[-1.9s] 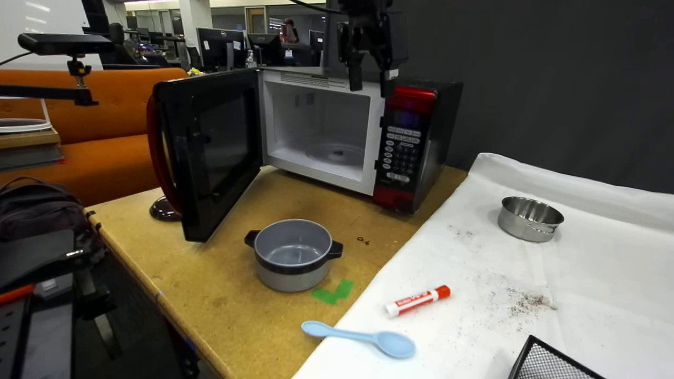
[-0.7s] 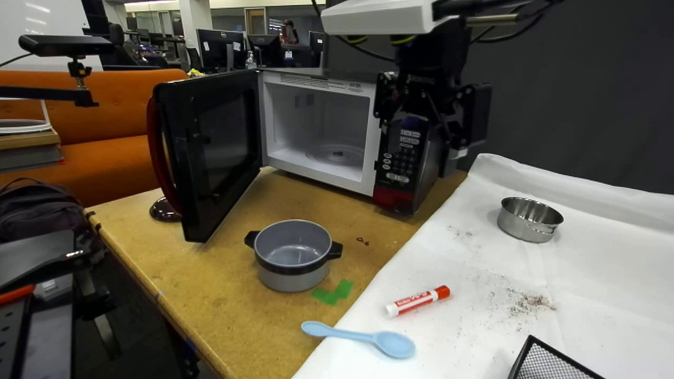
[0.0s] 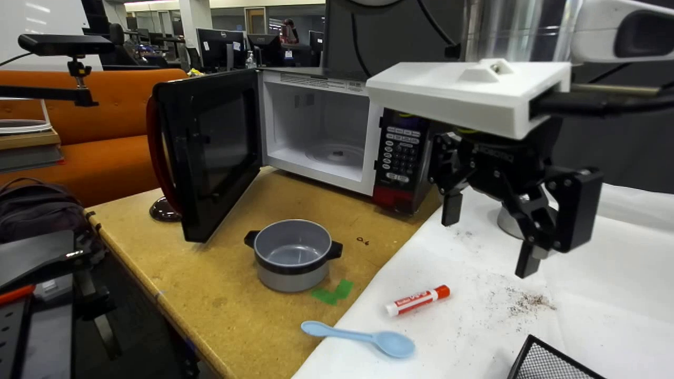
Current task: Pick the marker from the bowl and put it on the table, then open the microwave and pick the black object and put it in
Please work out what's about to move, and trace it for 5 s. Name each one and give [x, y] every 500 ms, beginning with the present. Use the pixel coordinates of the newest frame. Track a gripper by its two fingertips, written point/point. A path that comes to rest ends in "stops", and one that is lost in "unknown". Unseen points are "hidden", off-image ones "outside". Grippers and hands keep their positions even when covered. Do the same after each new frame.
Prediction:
black mesh basket: [556, 378] [556, 378] [556, 378] [556, 378] [551, 378] [531, 348] [482, 260] [402, 204] [374, 183] [361, 176] [348, 167]
black robot gripper: [449, 223]/[523, 275] [462, 271]/[556, 339] [470, 337]/[586, 378] [467, 350]/[545, 378] [483, 344]/[503, 366] [480, 311]/[488, 315] [436, 227]/[444, 229] [360, 185]/[367, 186] [332, 170]/[339, 171] [322, 165]/[329, 166] [314, 159]/[320, 160]

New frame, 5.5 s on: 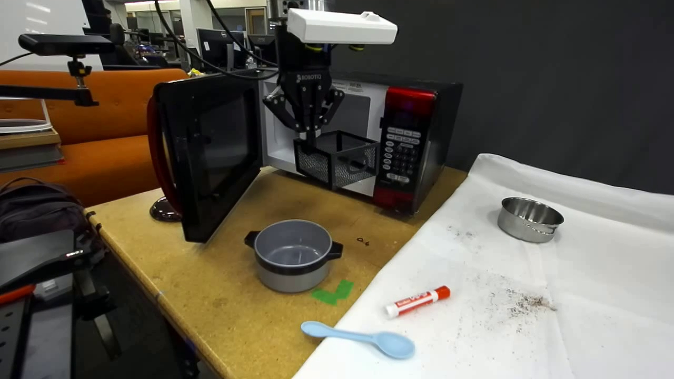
black mesh basket: [336, 159] [328, 145] [319, 143] [318, 143] [316, 141] [317, 141] [326, 142] [329, 147] [319, 170] [303, 193] [299, 198]
black microwave door: [207, 151] [207, 151] [207, 151] [200, 149] [182, 145] [171, 142] stops
black robot gripper: [305, 153]/[312, 154] [308, 141]/[313, 142] [306, 139]/[310, 141] [307, 139]/[310, 141] [304, 138]/[307, 140] [304, 138]/[307, 140] [312, 139]/[315, 141] [317, 138]/[318, 142] [322, 137]/[316, 145] [325, 134]/[315, 147] [326, 134]/[314, 148]

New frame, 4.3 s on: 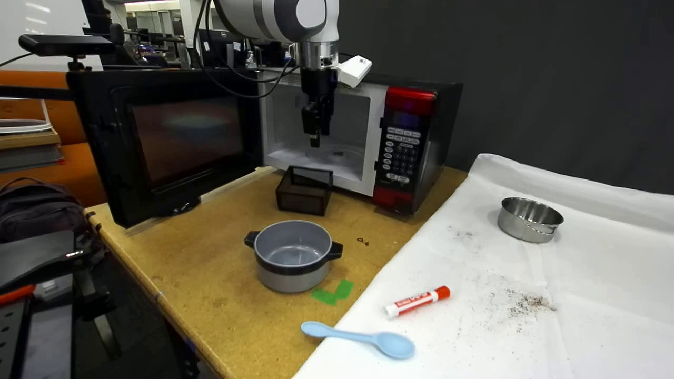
black robot gripper: [324, 135]/[315, 146] [326, 134]/[314, 148] [327, 136]/[314, 148] [340, 147]/[326, 160] [325, 149]/[314, 163] [304, 147]/[295, 164] [282, 146]/[276, 165] [283, 147]/[278, 167] [284, 150]/[280, 170] [281, 158]/[279, 180] [279, 167]/[277, 190]

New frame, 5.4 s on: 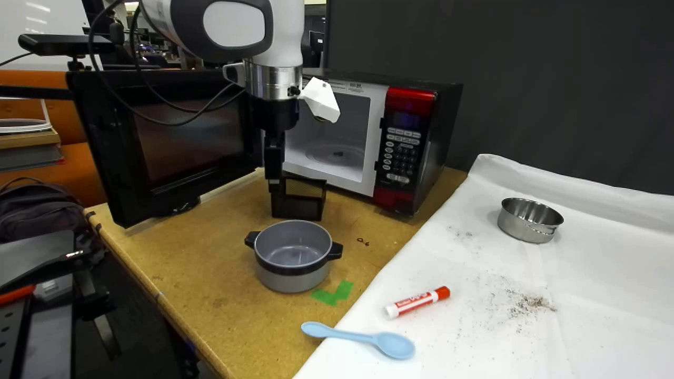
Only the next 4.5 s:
black mesh basket: [299, 198] [299, 198] [299, 198] [299, 198] [299, 197] [298, 192] [303, 173] [309, 151] [316, 142] [324, 143]
black robot gripper: [277, 174]/[276, 198] [277, 178]/[275, 201] [277, 183]/[274, 204] [277, 188]/[273, 207] [279, 195]/[278, 201] [281, 192]/[280, 196] [287, 177]/[287, 181] [293, 158]/[293, 162] [301, 150]/[301, 154] [309, 153]/[309, 157]

